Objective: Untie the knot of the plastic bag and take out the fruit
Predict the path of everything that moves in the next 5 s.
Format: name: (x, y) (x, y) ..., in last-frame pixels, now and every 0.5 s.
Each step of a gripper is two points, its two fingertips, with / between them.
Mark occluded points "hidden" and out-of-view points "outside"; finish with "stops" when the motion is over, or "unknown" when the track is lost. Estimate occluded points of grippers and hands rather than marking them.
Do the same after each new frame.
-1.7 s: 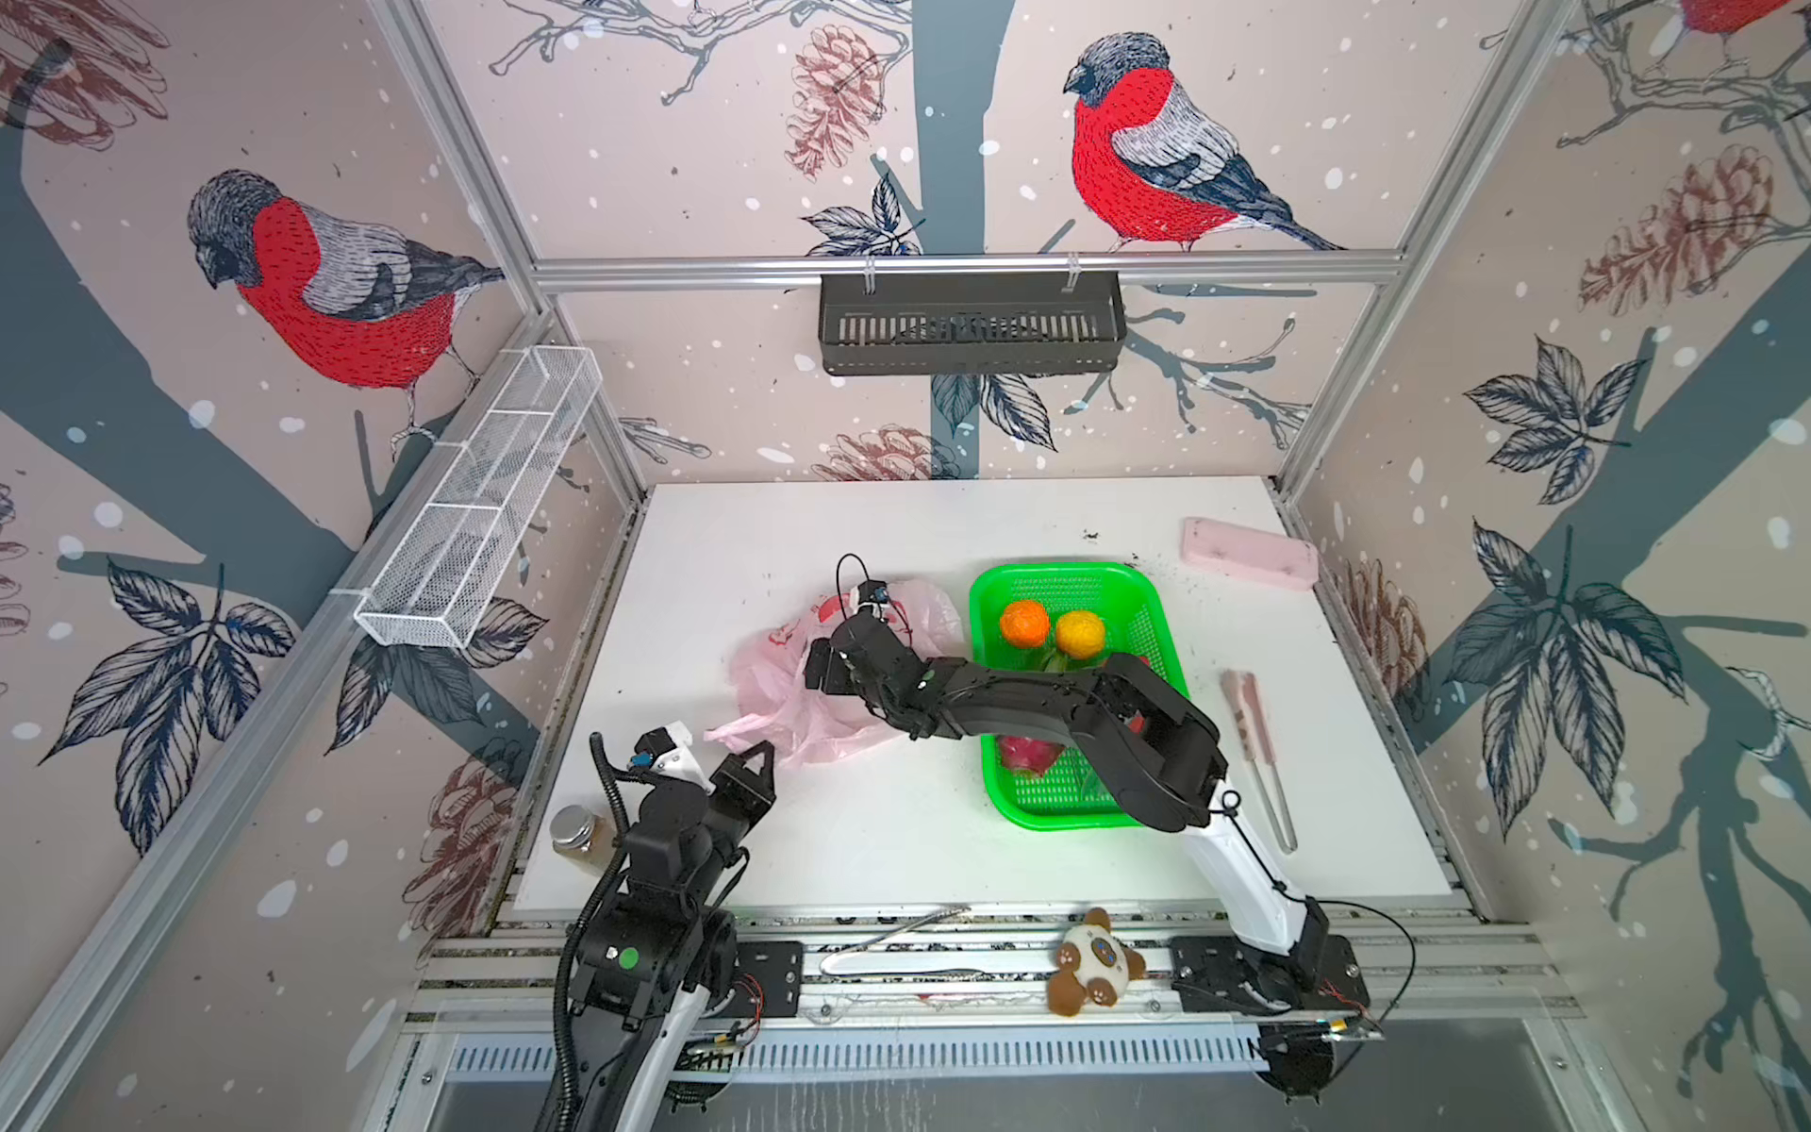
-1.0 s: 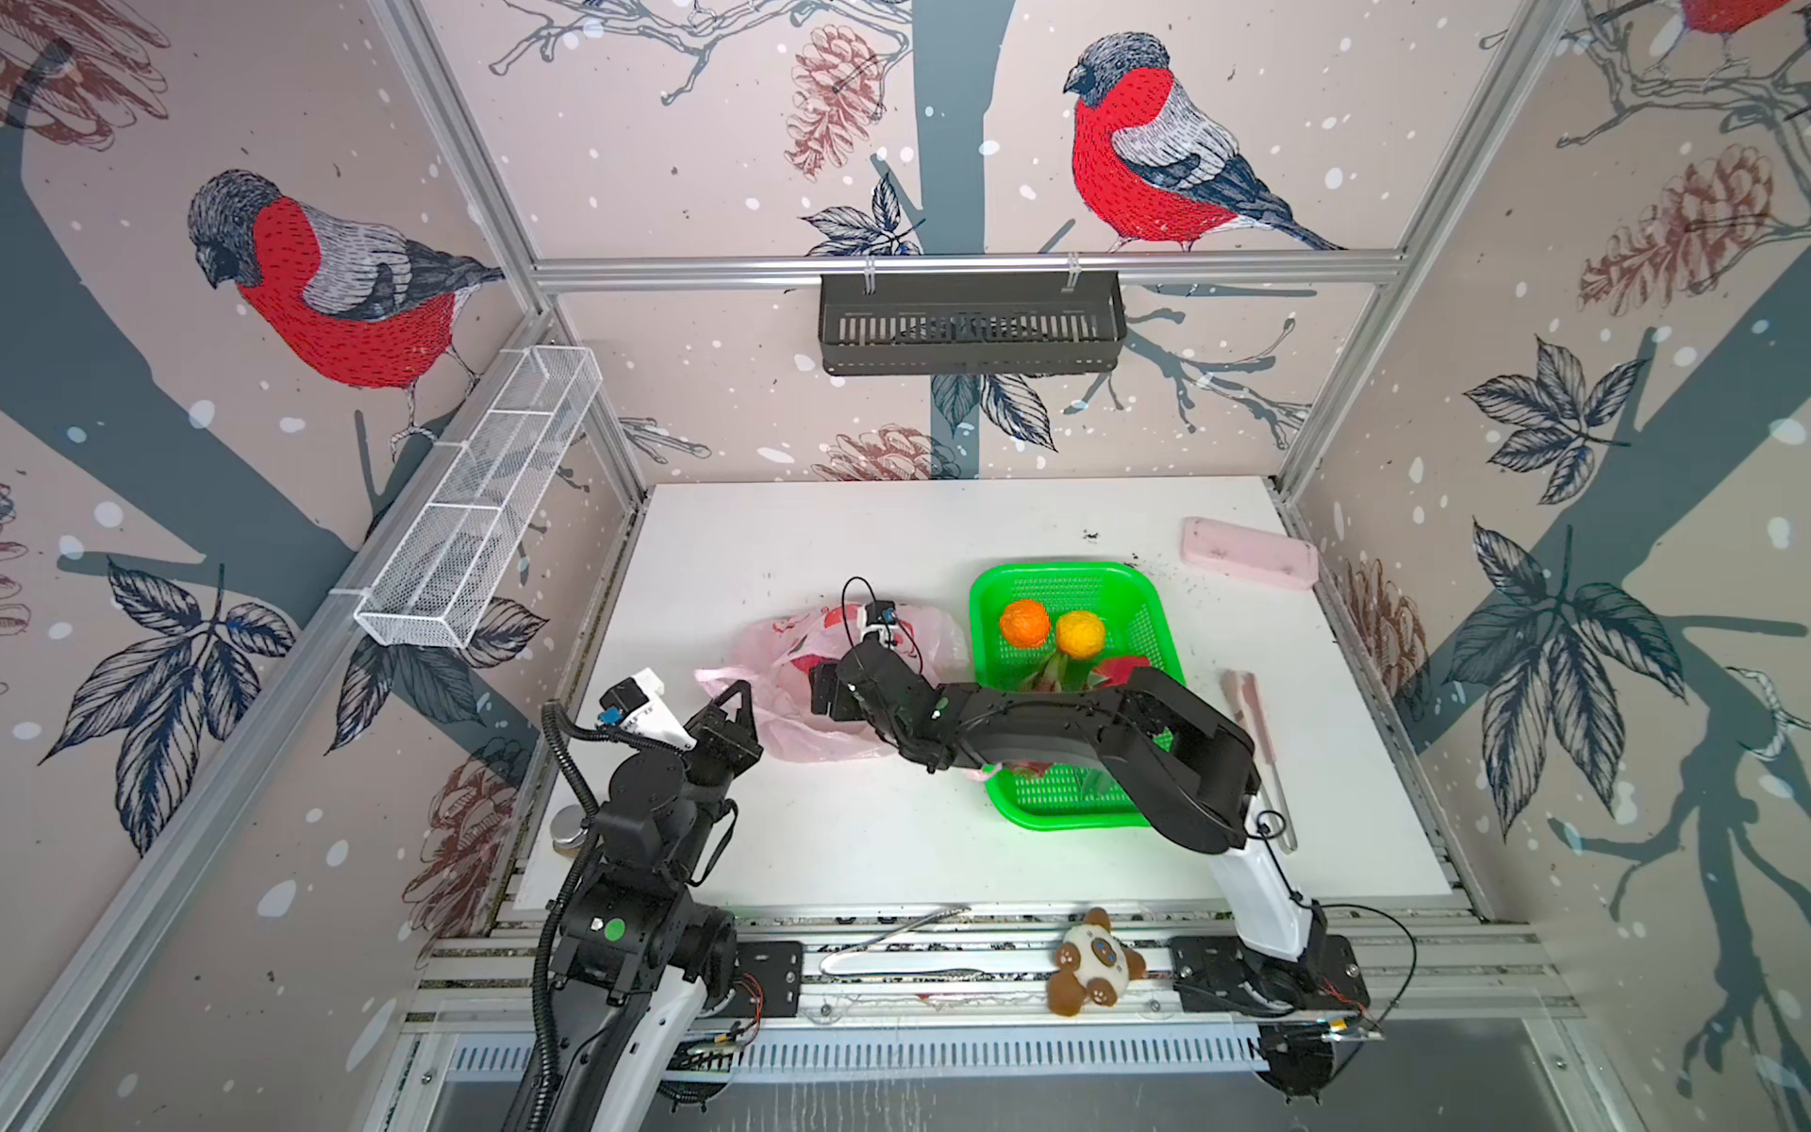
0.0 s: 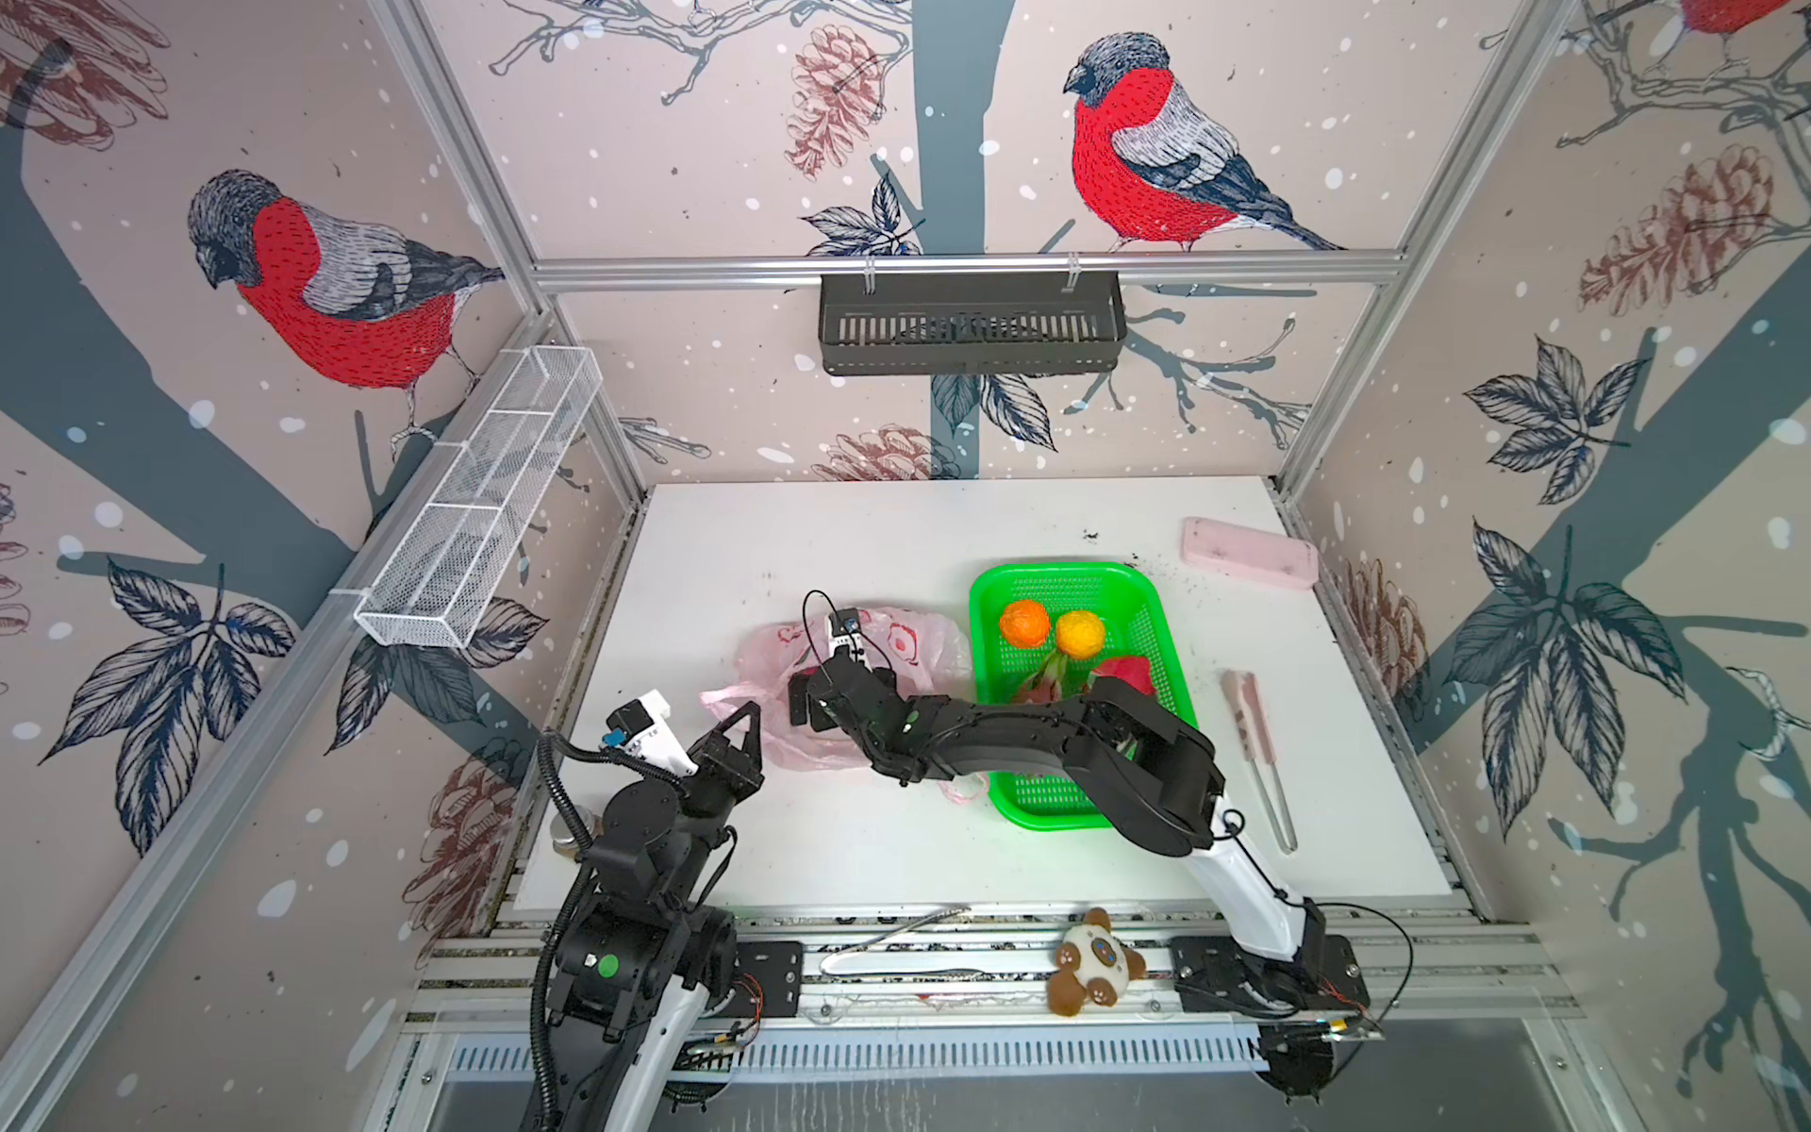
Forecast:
left gripper: (750, 705)/(758, 710) (767, 715)/(775, 721) (778, 722)/(787, 728) (781, 728)/(789, 734) (776, 730)/(784, 736) (763, 730)/(772, 736) (754, 732)/(762, 737) (754, 735)/(763, 740) (754, 732)/(762, 737) (751, 724)/(760, 730) (752, 716)/(761, 722)
right gripper: (789, 713)/(798, 674) (789, 700)/(800, 663) (784, 693)/(795, 653) (789, 688)/(800, 648) (802, 689)/(813, 649) (820, 694)/(831, 655) (823, 698)/(836, 658) (825, 697)/(843, 661) (826, 696)/(852, 666) (826, 696)/(862, 671) (828, 698)/(870, 674)

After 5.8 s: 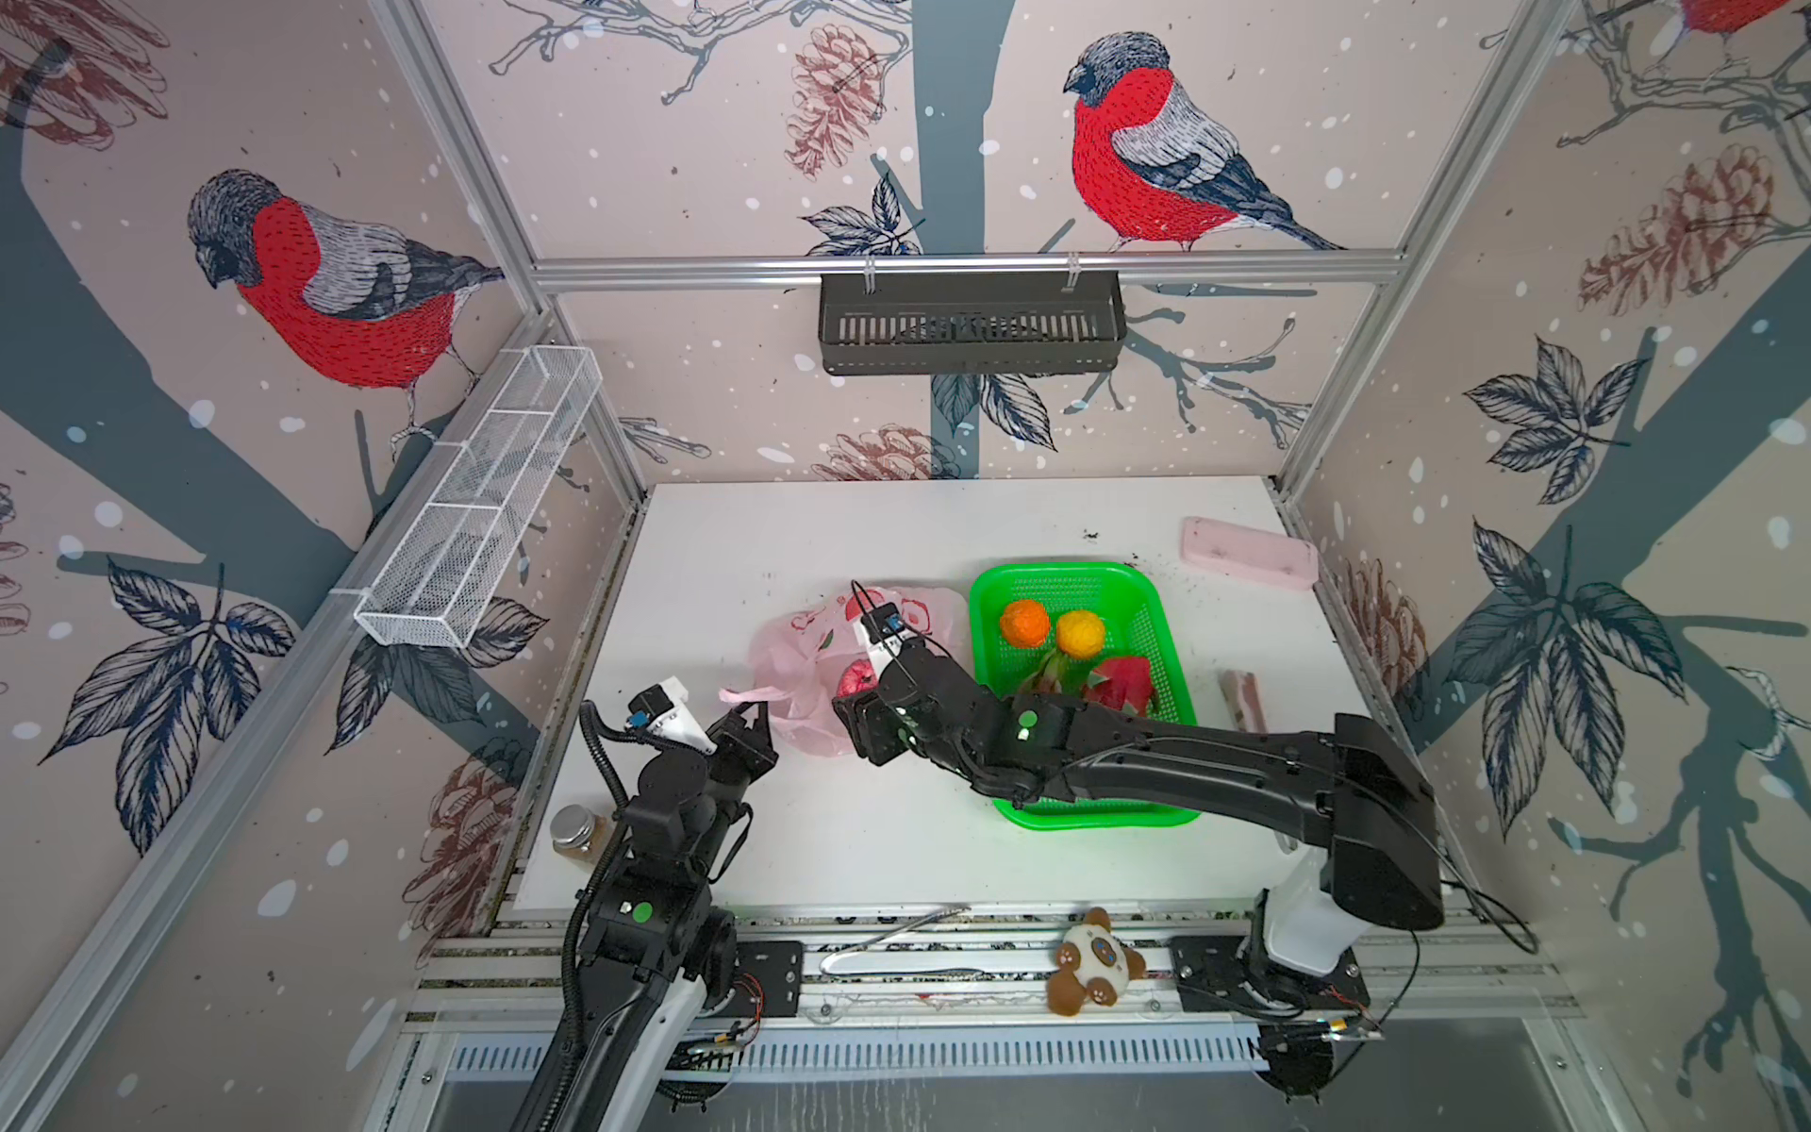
red apple: (860, 685) (917, 621) (994, 590) (1015, 606) hidden hidden hidden hidden (1010, 662) stops
right gripper: (835, 702)/(880, 676) (889, 636)/(939, 615) (968, 598)/(1016, 585) (996, 610)/(1040, 598) (995, 631)/(1037, 620) (993, 642)/(1036, 631) (991, 649)/(1033, 638) (987, 650)/(1033, 639) (980, 641)/(1030, 630) (984, 626)/(1035, 616) (996, 608)/(1044, 600)

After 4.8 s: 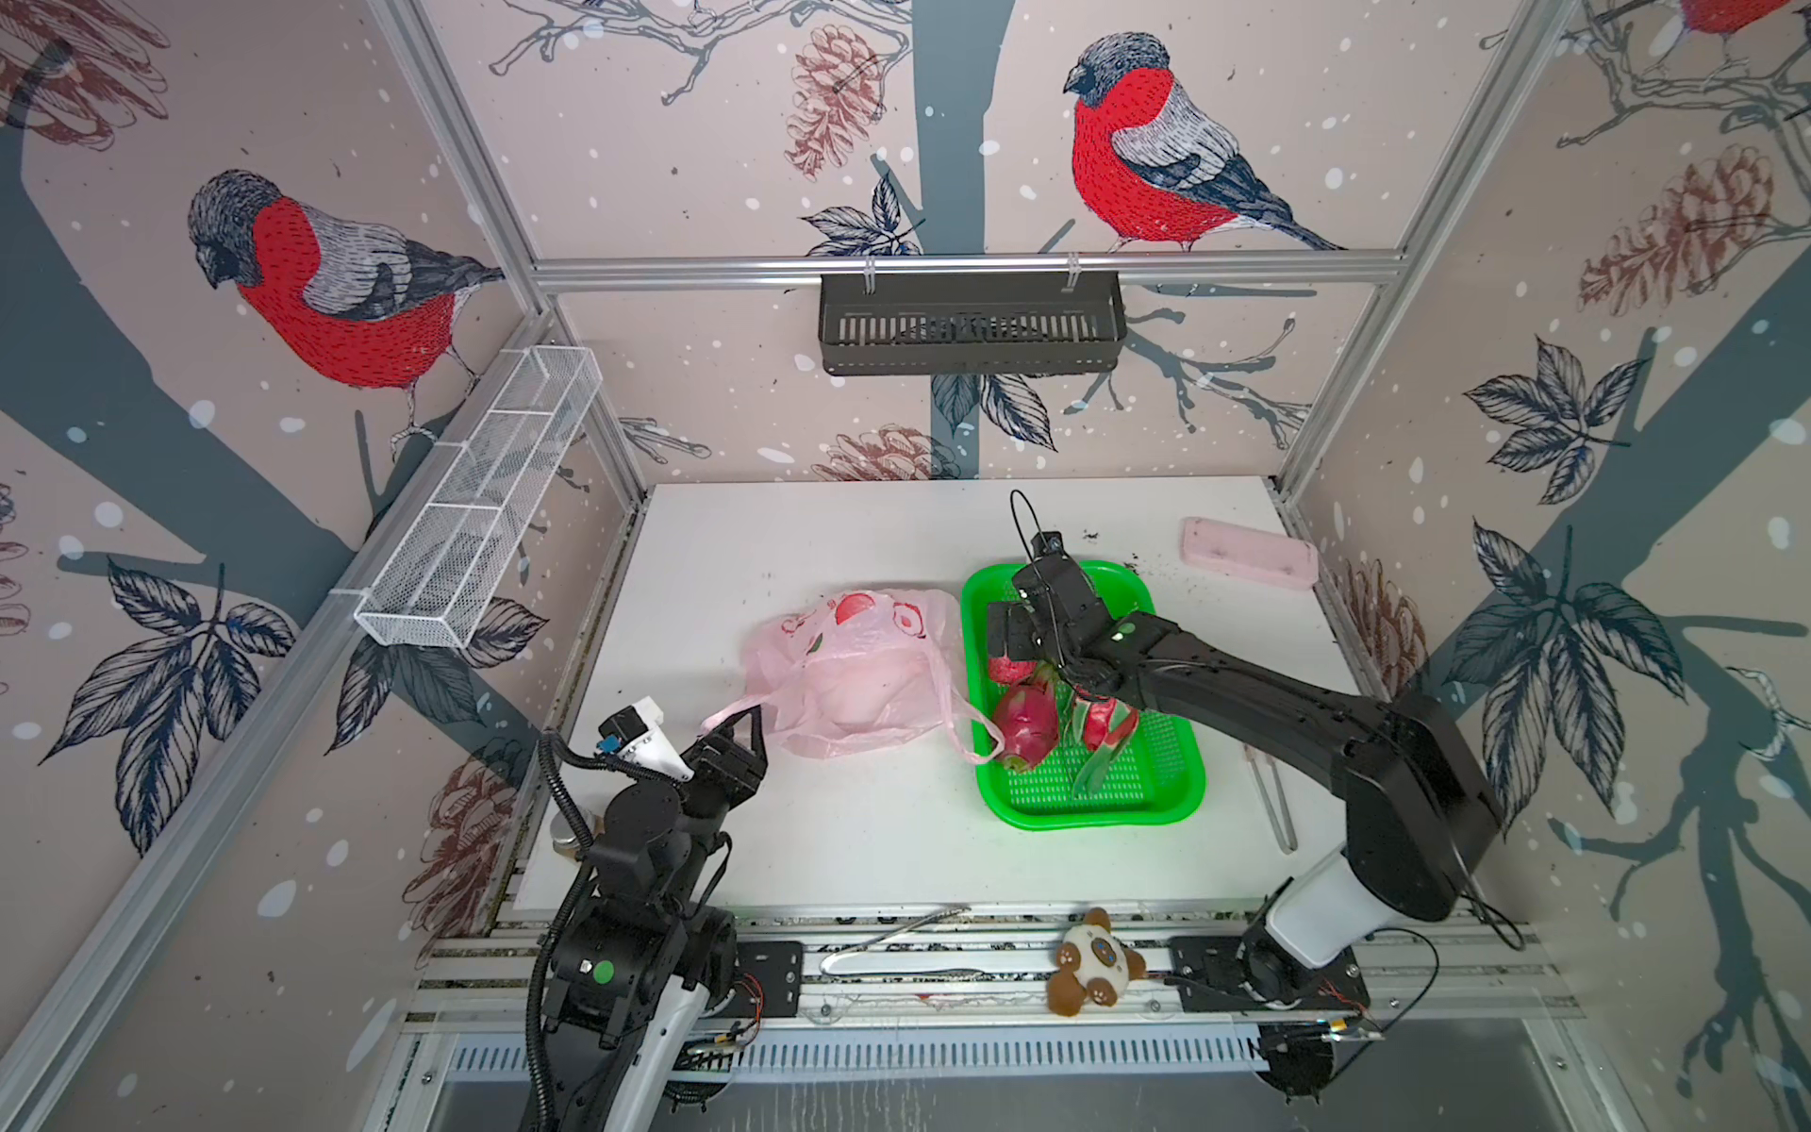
left gripper: (747, 710)/(761, 707) (760, 706)/(775, 708) (773, 699)/(784, 705) (755, 636)/(768, 639) (744, 602)/(767, 591) (715, 637)/(733, 618) (715, 653)/(736, 639) (727, 651)/(749, 634) stops
right gripper: (988, 617)/(1038, 608) (1000, 607)/(1047, 598) (1007, 606)/(1053, 594) (1029, 600)/(1068, 584) (1123, 611)/(1140, 578) (1184, 649)/(1202, 608) (1190, 671)/(1213, 625) stops

